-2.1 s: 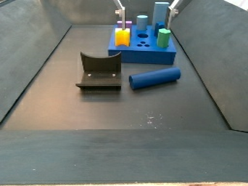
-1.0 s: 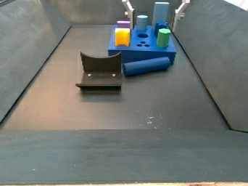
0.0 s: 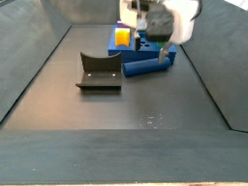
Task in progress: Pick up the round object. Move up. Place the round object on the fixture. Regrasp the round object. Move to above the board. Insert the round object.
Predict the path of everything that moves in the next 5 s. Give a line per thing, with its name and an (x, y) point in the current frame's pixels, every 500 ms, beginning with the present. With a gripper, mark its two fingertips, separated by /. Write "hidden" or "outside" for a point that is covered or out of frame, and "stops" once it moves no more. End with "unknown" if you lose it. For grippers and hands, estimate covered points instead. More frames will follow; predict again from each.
dark blue cylinder: (146, 66) (146, 66) (147, 67) (148, 68) (147, 68) (148, 68) (149, 57) (151, 41) (153, 22) hidden hidden
gripper: (138, 51)/(159, 61) (138, 58)/(152, 71) (138, 64)/(152, 77) (142, 68)/(148, 73) (142, 67)/(148, 73) (142, 68)/(148, 73) (143, 56)/(150, 62) (145, 42)/(151, 47) (147, 22)/(155, 27) (146, 8)/(158, 11) outside

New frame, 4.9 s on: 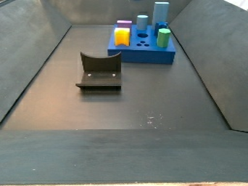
dark blue cylinder: hidden (155, 0) (147, 5) (134, 12) (121, 16) (110, 20) (106, 32) (103, 43) (101, 51) (100, 57) (100, 57)
gripper: outside outside outside/(157, 0) (125, 11)/(140, 13) (112, 15)/(127, 16) (100, 16)/(115, 17) (93, 19)/(107, 20) (94, 45)/(107, 44) (94, 61)/(106, 61) (86, 61)/(113, 61) (82, 45)/(112, 45)

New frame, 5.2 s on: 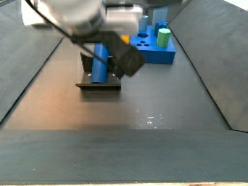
gripper: (80, 36)/(111, 36) (78, 19)/(110, 18) outside outside outside outside outside outside (82, 2)/outside (85, 28)/(114, 25) (87, 46)/(115, 44)

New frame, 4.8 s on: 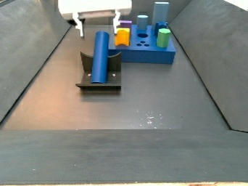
dark blue cylinder: (100, 57) (99, 52) (95, 38) (90, 15) (85, 1) (82, 0) hidden hidden hidden (136, 0) (140, 2)
gripper: (86, 41)/(114, 38) (94, 45)/(106, 44) (88, 25)/(102, 24) (83, 1)/(98, 1) outside outside outside outside outside outside outside

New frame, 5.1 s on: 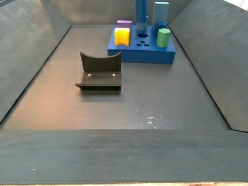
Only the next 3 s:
dark blue cylinder: (141, 2) (143, 11) (143, 16) (142, 18) (143, 18) stops
gripper: outside outside outside (137, 2)/(147, 2) (138, 2)/(149, 2) stops

